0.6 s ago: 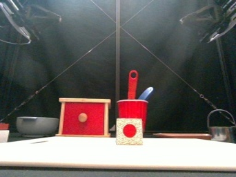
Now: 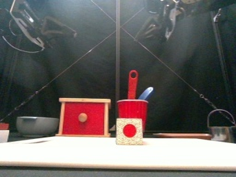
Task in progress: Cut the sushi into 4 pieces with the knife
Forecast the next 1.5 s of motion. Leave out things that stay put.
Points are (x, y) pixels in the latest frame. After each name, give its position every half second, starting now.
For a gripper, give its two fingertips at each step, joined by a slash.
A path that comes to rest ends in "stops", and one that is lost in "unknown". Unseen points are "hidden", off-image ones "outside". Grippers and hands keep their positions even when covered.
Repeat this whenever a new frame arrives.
robot's left gripper: (74, 33)/(74, 33) (70, 45)/(70, 45) stops
robot's right gripper: (139, 37)/(139, 39) (126, 54)/(128, 63) (129, 82)/(128, 86) (131, 87)/(130, 89)

